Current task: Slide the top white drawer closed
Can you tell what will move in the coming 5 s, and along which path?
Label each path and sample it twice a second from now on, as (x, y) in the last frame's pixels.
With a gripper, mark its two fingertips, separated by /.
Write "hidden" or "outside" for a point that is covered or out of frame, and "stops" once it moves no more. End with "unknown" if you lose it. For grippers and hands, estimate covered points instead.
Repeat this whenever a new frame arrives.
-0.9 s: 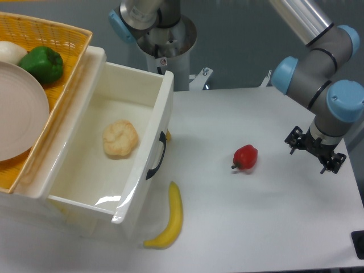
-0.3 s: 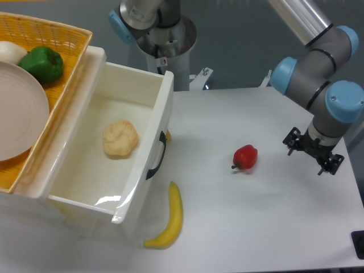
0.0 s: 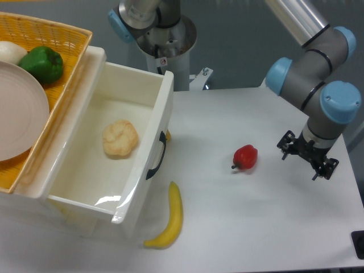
top white drawer: (110, 146) (110, 146) (110, 146) (110, 146) (110, 146) (110, 146) (110, 146) (107, 144) (103, 142) (97, 140) (91, 138)
round bread roll: (120, 138) (120, 138) (120, 138) (120, 138) (120, 138) (120, 138) (120, 138) (119, 137) (115, 136) (109, 134) (103, 133)
gripper: (312, 177)/(284, 158) (305, 179)/(274, 164) (268, 182)/(253, 178) (214, 176)/(211, 175) (191, 173)/(191, 173) (177, 167)/(177, 167) (168, 157)/(168, 157) (164, 155)/(164, 155) (160, 152)/(160, 152) (154, 149)/(153, 149) (149, 148)/(148, 147)

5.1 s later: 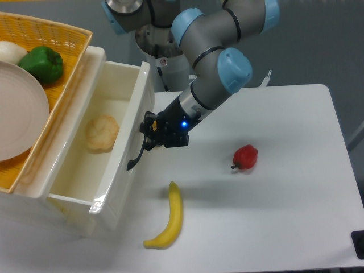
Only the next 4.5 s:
top white drawer: (90, 138) (76, 135) (64, 133) (58, 132) (52, 131) (48, 130) stops
round bread roll: (102, 133) (90, 130) (78, 129) hidden hidden hidden hidden hidden hidden hidden
gripper: (148, 147)/(147, 147) (135, 146)/(134, 146) (123, 146)/(122, 145) (117, 145)/(116, 145) (109, 144)/(108, 144) (106, 144)/(105, 143) (111, 146)/(102, 142) (137, 153)/(119, 144) (200, 152)/(167, 142) (260, 146)/(226, 134)

